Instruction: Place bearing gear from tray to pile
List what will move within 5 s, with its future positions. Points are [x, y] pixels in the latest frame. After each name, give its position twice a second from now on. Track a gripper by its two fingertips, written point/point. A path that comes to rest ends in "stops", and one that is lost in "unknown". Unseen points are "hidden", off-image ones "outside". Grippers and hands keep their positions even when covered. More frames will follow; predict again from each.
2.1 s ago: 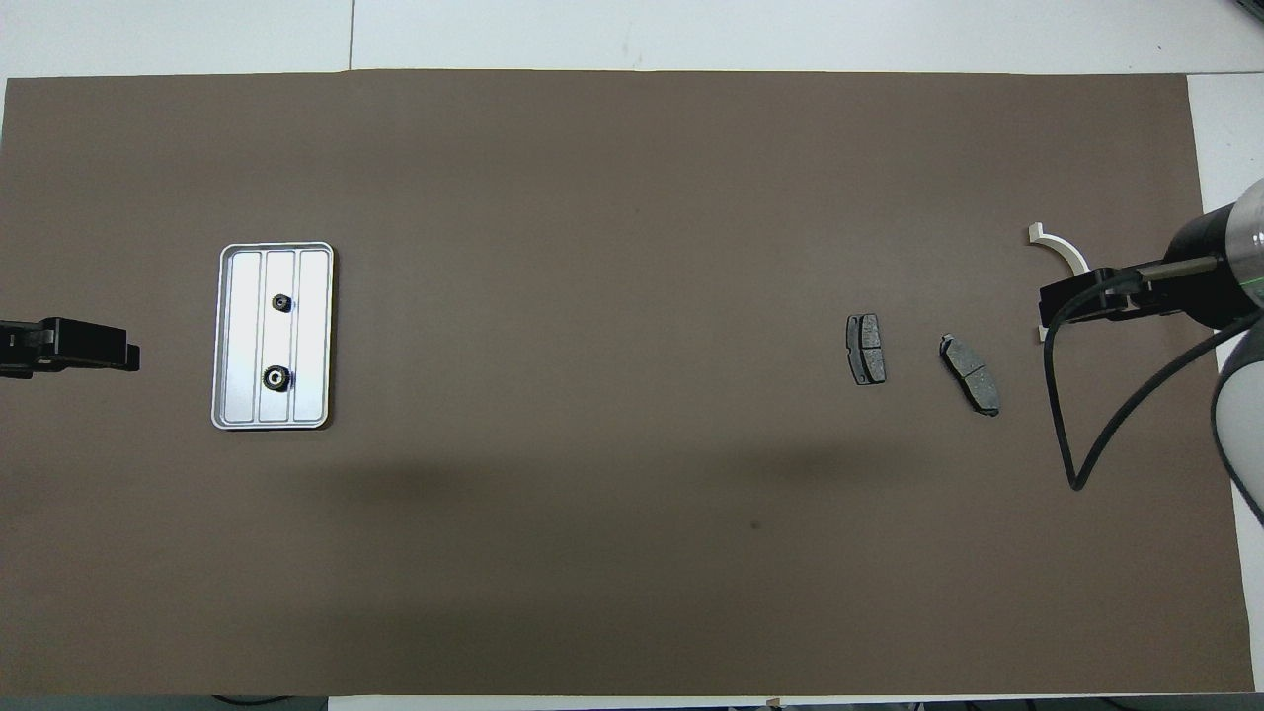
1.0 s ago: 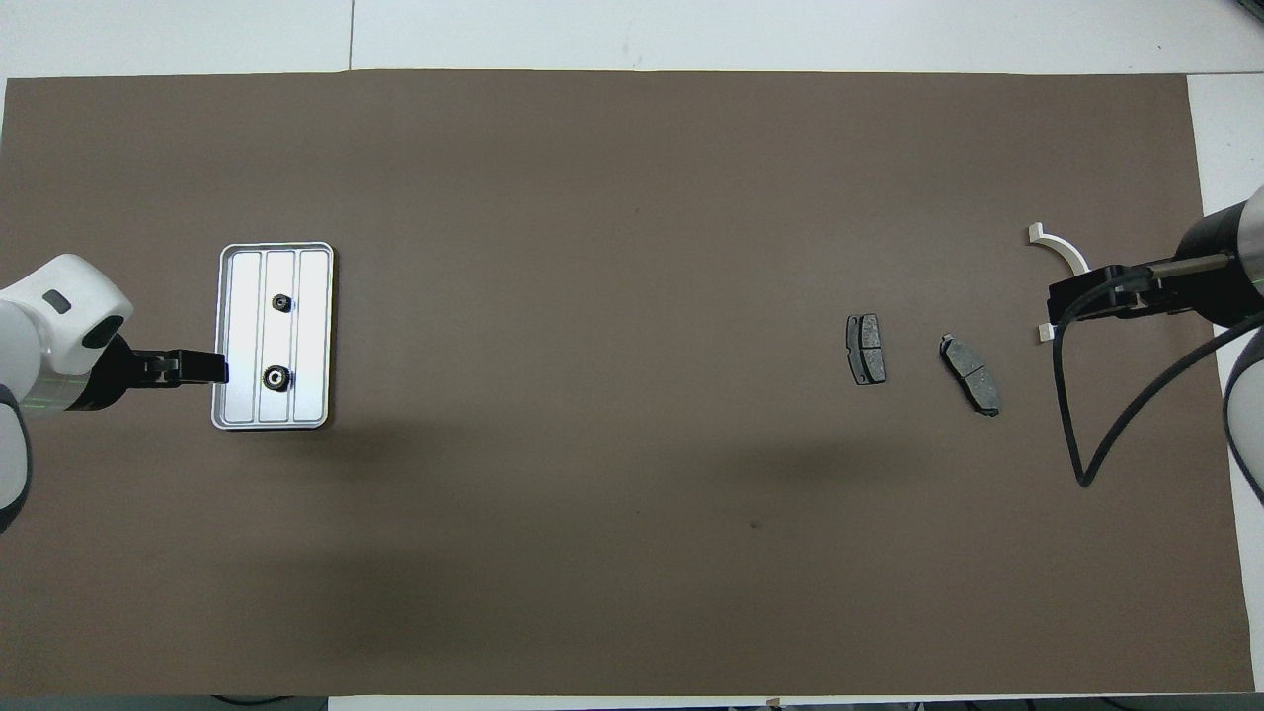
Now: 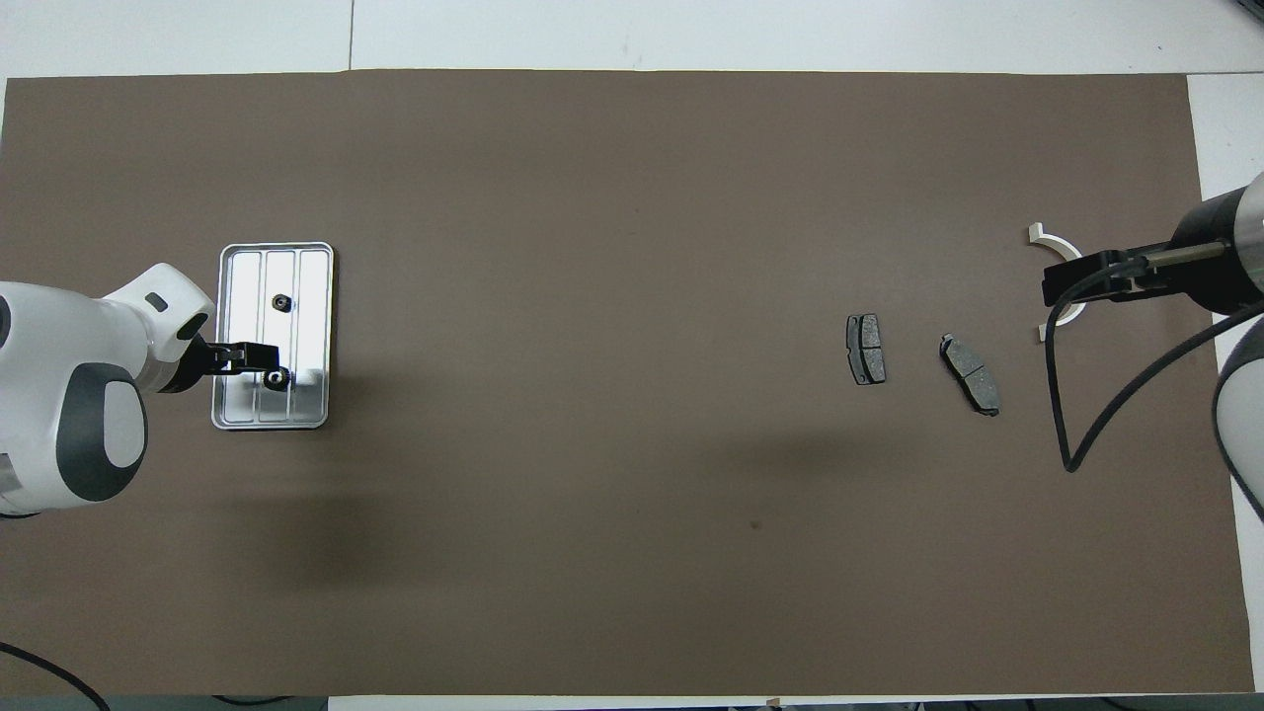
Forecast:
larger black bearing gear with silver centre: [277, 377] [277, 377] [277, 377] [277, 377] [257, 347] [299, 308] hidden hidden hidden hidden hidden
robot's left gripper: [274, 361]/[204, 366] [297, 368]/[227, 373] [302, 373]/[234, 377] [299, 374]/[243, 378] [273, 356]/[247, 358] [324, 304]/[295, 308] [505, 291]/[479, 297] [553, 287]/[528, 294] [573, 300]/[548, 306] [581, 315]/[557, 321] [589, 307]/[525, 321]
robot's right gripper: [1165, 281]/[1055, 292] [1161, 284]/[1053, 294] [1145, 300]/[1039, 311] [1141, 306]/[1036, 317] [1099, 301]/[1002, 312] [1018, 296]/[932, 306] stops

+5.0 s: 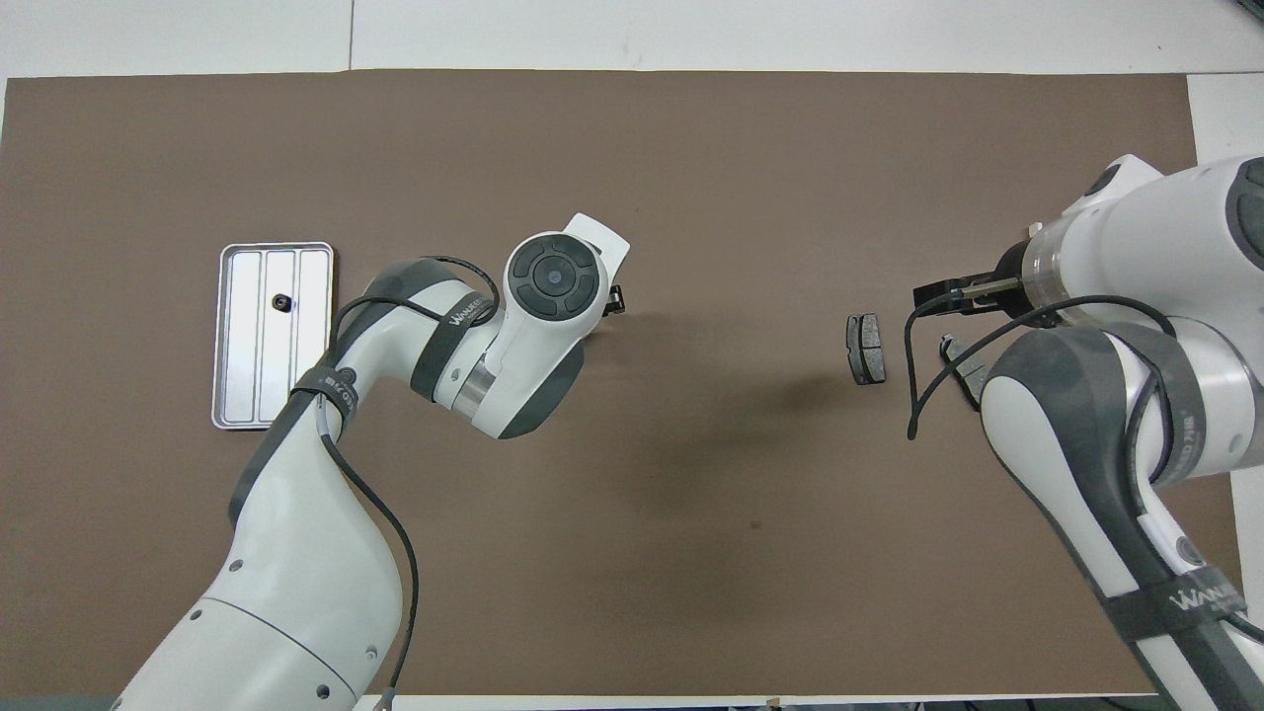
smaller black bearing gear: [282, 302] hidden [282, 302] [282, 302] [282, 302] [282, 302] [282, 302] [282, 302] [282, 302] [276, 278] [261, 217]
robot's left gripper: [589, 308]/[526, 322] [439, 243]/[358, 260] [228, 234]/[139, 246] [166, 254]/[85, 262] [229, 266]/[156, 272] [295, 275]/[225, 278] [299, 292]/[230, 296] [302, 297]/[234, 301] [285, 299]/[266, 300] [240, 251]/[222, 253] [255, 207]/[239, 216]
robot's right gripper: [1012, 294]/[927, 304] [985, 300]/[901, 307] [855, 341]/[771, 334] [744, 366]/[667, 350] [677, 367]/[601, 350] [625, 369]/[554, 348] [614, 358]/[549, 334] [609, 344]/[546, 319] [607, 342]/[545, 318] [605, 342]/[549, 320] [594, 333]/[562, 320]

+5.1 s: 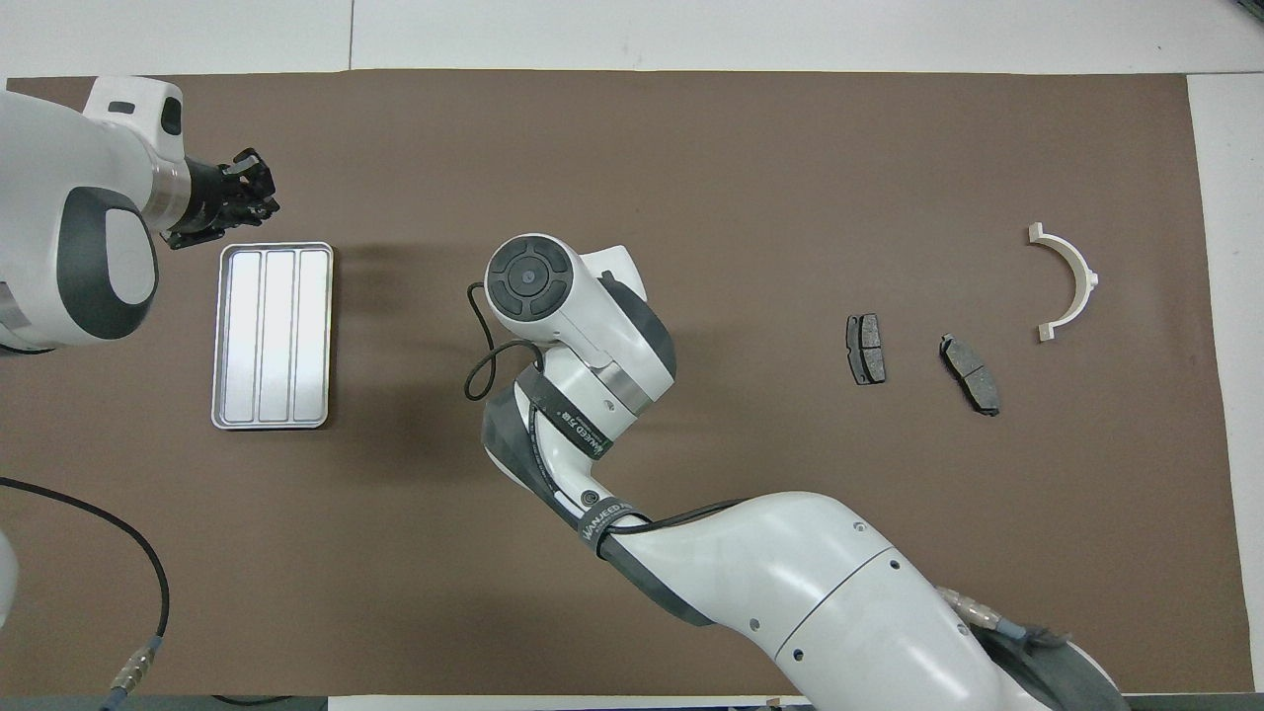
smaller black bearing gear: [257, 201] [251, 231] [266, 224] [349, 236] [470, 249] hidden hidden hidden hidden hidden [594, 350]
robot's left gripper: [266, 201]/[251, 213] [256, 232]/[239, 240] [274, 226]/[259, 235] [337, 231]/[320, 238] [510, 280]/[492, 286] [587, 329]/[570, 334] [594, 330]/[577, 335] [601, 335]/[584, 340] [599, 345]/[582, 350] [604, 342]/[576, 351] [604, 331]/[551, 345]
robot's right gripper: [592, 332]/[565, 321] [593, 329]/[570, 320] [659, 285]/[633, 277] [777, 237]/[746, 237] [882, 207]/[851, 213] [932, 204]/[904, 212] [966, 221]/[940, 229] [975, 239]/[950, 246] stops

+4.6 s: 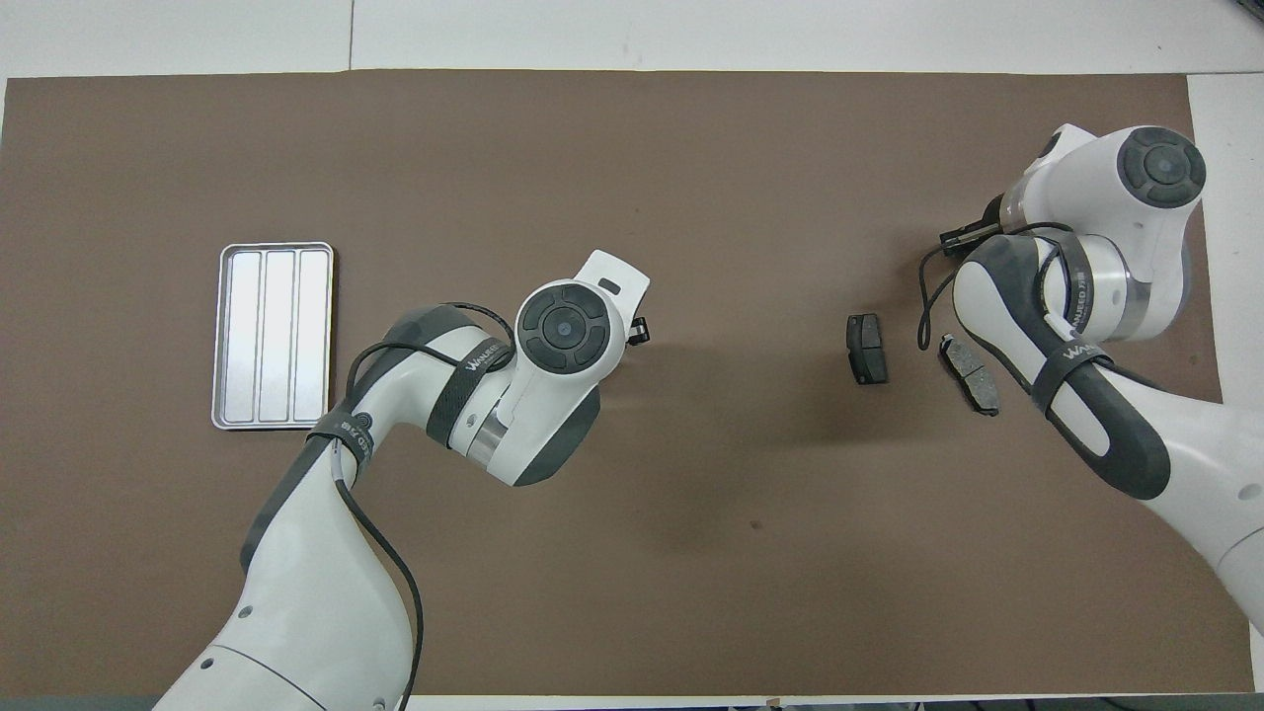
robot's left gripper: [611, 339]/[567, 351] [582, 315]/[523, 331] [392, 223]/[324, 244] [161, 218]/[81, 239] [21, 251]/outside [45, 285]/outside [32, 313]/outside [27, 306]/outside [30, 310]/outside [36, 314]/outside [42, 317]/outside
robot's right gripper: [975, 240]/[951, 246] [975, 240]/[951, 246] [975, 240]/[951, 247] [983, 238]/[944, 249] [992, 230]/[927, 249] [940, 236]/[870, 249] [828, 284]/[752, 278] [735, 328]/[659, 311] [665, 361]/[589, 343] [639, 376]/[568, 359] [633, 376]/[568, 356]

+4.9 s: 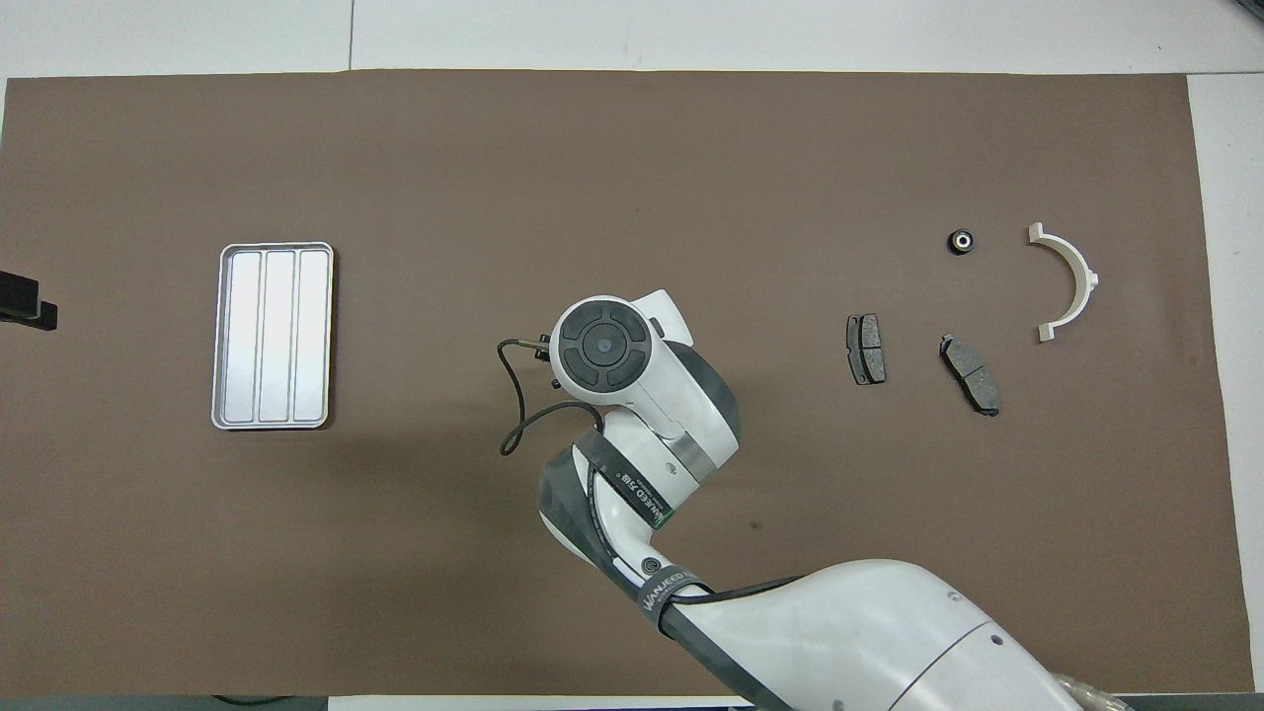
robot's left gripper: [41, 317]/outside [46, 315]/outside [46, 314]/outside [46, 315]/outside [44, 315]/outside [44, 315]/outside [44, 315]/outside [65, 312]/outside [138, 308]/[33, 314] [130, 308]/[25, 315] [93, 309]/outside
robot's right gripper: [633, 376]/[567, 356] [635, 377]/[571, 354] [641, 366]/[577, 346] [629, 359]/[576, 342] [619, 352]/[587, 341] [611, 348]/[595, 343] [627, 341]/[612, 336] [713, 279]/[695, 277] [813, 240]/[794, 241] [870, 228]/[852, 231] [895, 241]/[878, 245]

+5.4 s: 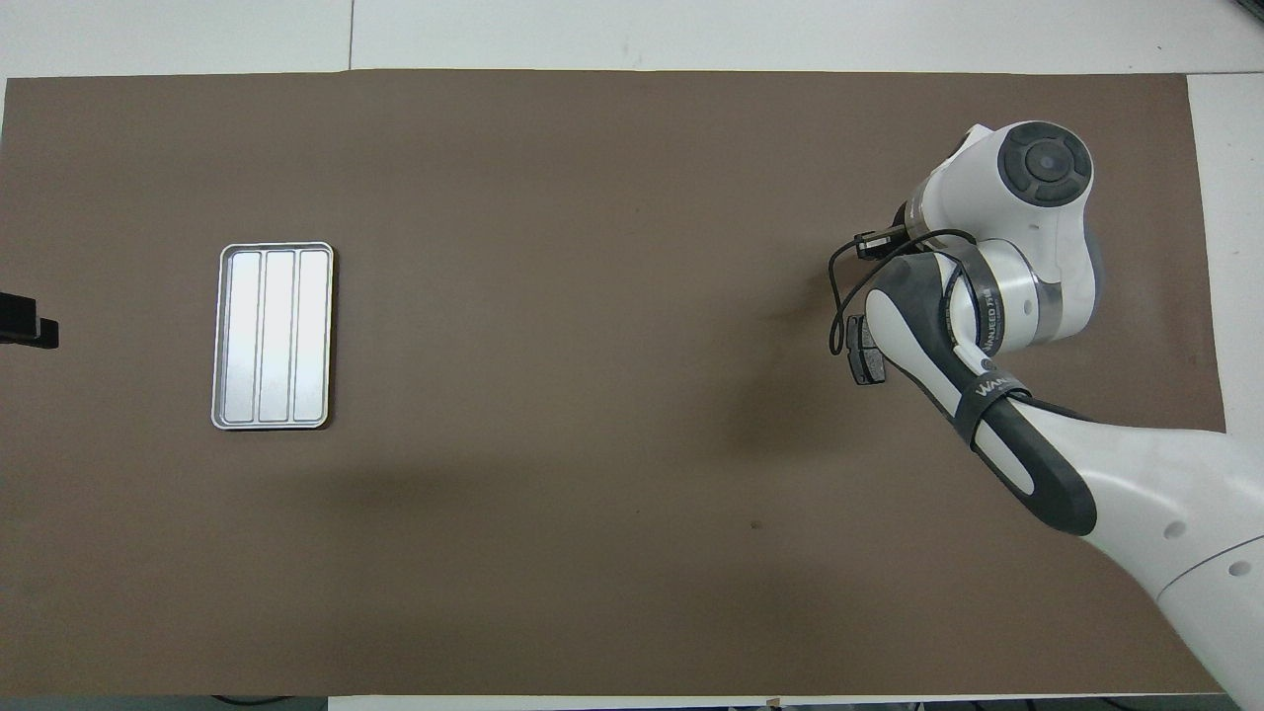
robot's left gripper: [42, 334]/outside [43, 340]/outside [59, 340]/outside [89, 338]/outside [96, 338]/outside [97, 338]/outside [108, 335]/outside [115, 331]/[6, 338] [124, 328]/[16, 335] [136, 327]/[30, 333] [136, 326]/[30, 333]
robot's right gripper: [895, 247]/[878, 250] [890, 248]/[874, 251] [889, 248]/[872, 251] [907, 243]/[853, 254] [916, 235]/[850, 249] [921, 232]/[854, 246] [963, 230]/[888, 245] [1081, 273]/[981, 286] [1128, 342]/[1018, 353] [1141, 361]/[1033, 368] [1152, 351]/[1043, 359]

